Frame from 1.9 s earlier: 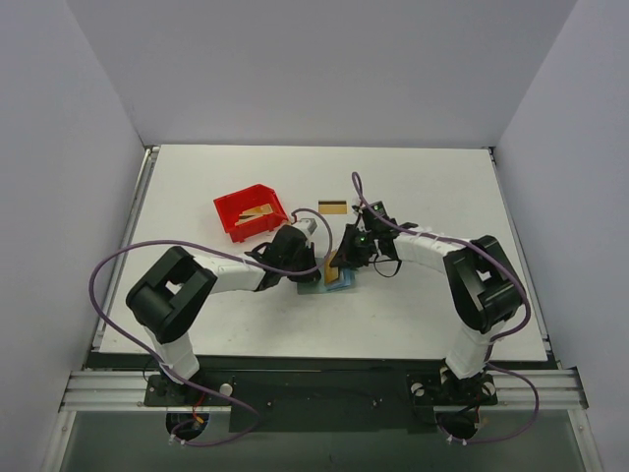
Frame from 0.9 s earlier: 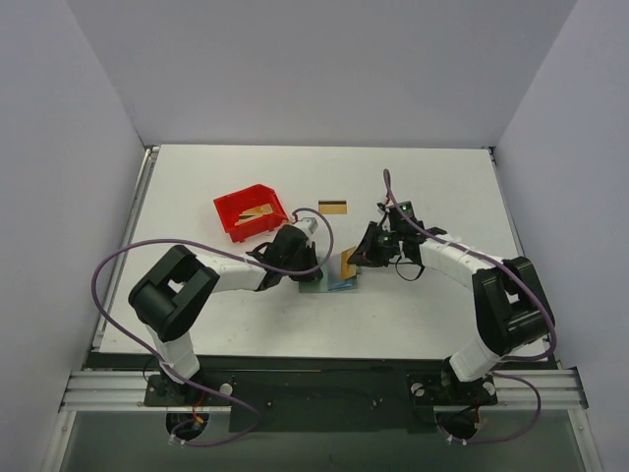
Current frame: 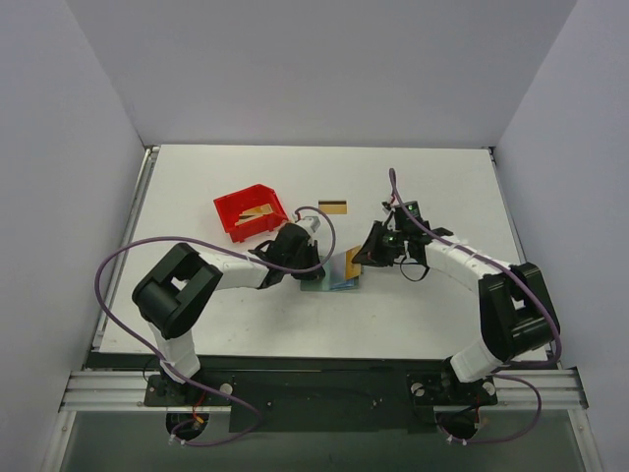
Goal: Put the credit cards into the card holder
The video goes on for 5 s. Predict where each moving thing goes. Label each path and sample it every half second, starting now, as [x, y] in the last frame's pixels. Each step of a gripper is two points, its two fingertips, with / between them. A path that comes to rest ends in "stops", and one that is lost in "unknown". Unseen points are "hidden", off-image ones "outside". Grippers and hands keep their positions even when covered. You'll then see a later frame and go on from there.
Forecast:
gold credit card: [353, 263] [356, 263] [354, 265] [340, 265] [333, 267] [329, 270] [328, 270] [335, 267] [347, 264] [343, 268] [339, 271]
robot's left gripper: [324, 273]/[324, 273] [325, 273]/[325, 273] [325, 273]/[325, 273] [325, 273]/[325, 273] [321, 270]/[321, 270] [320, 251]/[320, 251] [325, 265]/[326, 265] [322, 273]/[322, 273] stops
robot's right gripper: [353, 261]/[353, 261] [356, 262]/[356, 262] [356, 265]/[356, 265] [336, 263]/[336, 263] [331, 267]/[331, 267] [327, 269]/[327, 269] [327, 269]/[327, 269] [335, 262]/[335, 262] [349, 265]/[349, 265] [348, 271]/[348, 271] [338, 271]/[338, 271]

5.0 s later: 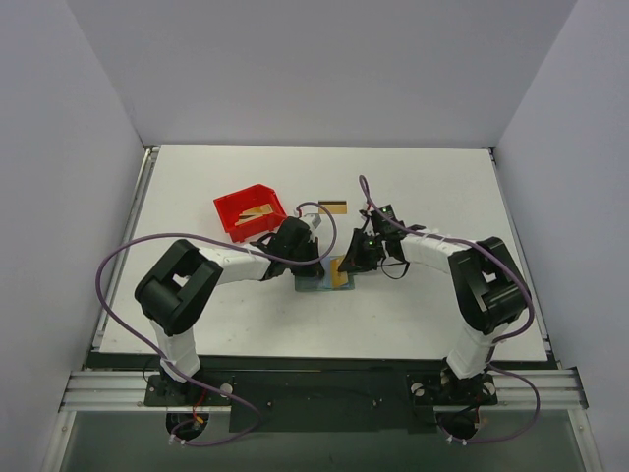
robot's left gripper: [323, 273]/[324, 273] [312, 263]/[312, 263] [336, 269]/[336, 269] [331, 275]/[331, 275] [329, 276]/[329, 276] [327, 276]/[327, 276] [321, 276]/[321, 277] [307, 279]/[307, 279] [305, 280]/[305, 280] [305, 280]/[306, 280] [324, 266]/[325, 266]

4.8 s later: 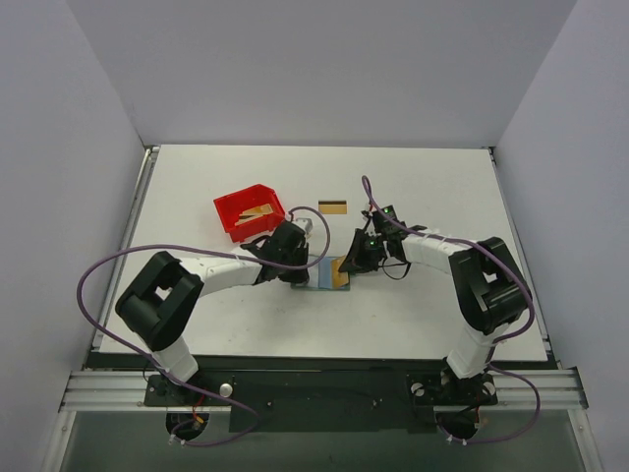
robot's left gripper: [307, 278]/[308, 278] [342, 270]/[342, 270] [330, 275]/[330, 276] [320, 273]/[320, 273] stops

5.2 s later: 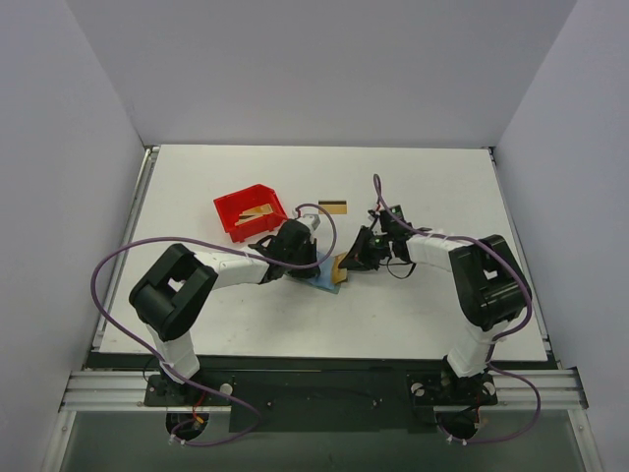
gold credit card: [339, 267] [336, 270] [333, 272] [327, 271] [324, 269] [320, 269] [314, 267] [307, 269] [300, 272] stops
green card holder with blue sleeves: [316, 269] [314, 270] [311, 271] [307, 272] [303, 273] [300, 274] [300, 275] [303, 275] [306, 275] stops
robot's left gripper: [318, 272]/[318, 272] [318, 272]/[318, 272] [313, 274]/[313, 274] [310, 275]/[311, 275] [310, 266]/[310, 266] [284, 260]/[285, 260] [267, 270]/[268, 270] [270, 281]/[270, 281] [276, 277]/[276, 277] [283, 270]/[284, 270] [266, 272]/[266, 271]
robot's right gripper: [339, 267]/[339, 267] [333, 266]/[333, 266] [333, 272]/[333, 272] [325, 271]/[325, 271] [322, 270]/[322, 270] [318, 269]/[318, 269] [311, 266]/[311, 266] [301, 263]/[301, 263] [299, 271]/[299, 271] stops

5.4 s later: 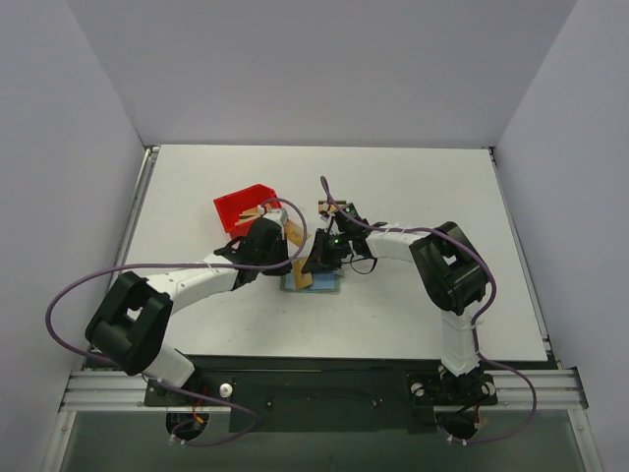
robot's right gripper: [302, 273]/[302, 273] [305, 273]/[305, 273] [316, 271]/[316, 271] [314, 271]/[314, 271] [313, 272]/[313, 272] [310, 273]/[310, 273] [309, 273]/[309, 273] stops

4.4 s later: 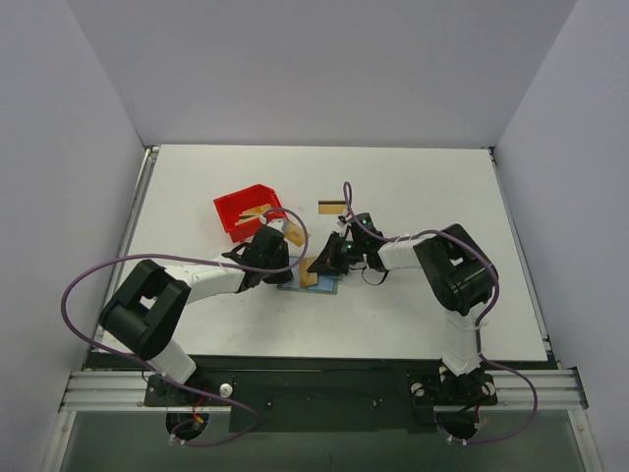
robot's left gripper: [291, 276]/[292, 276] [291, 276]/[291, 276] [275, 270]/[278, 270] [274, 274]/[280, 274] [279, 275]/[279, 275] [279, 275]/[279, 275] [287, 276]/[287, 276] [287, 276]/[288, 276] [287, 276]/[288, 276] [287, 276]/[287, 276] [285, 283]/[285, 283]
robot's right gripper: [309, 271]/[309, 271] [305, 271]/[305, 271] [305, 271]/[305, 271] [305, 271]/[305, 271] [303, 271]/[303, 271] [299, 270]/[300, 271] [305, 270]/[315, 273] [318, 273]/[323, 274] [315, 273]/[318, 274] [308, 272]/[309, 273] [307, 264]/[314, 266]

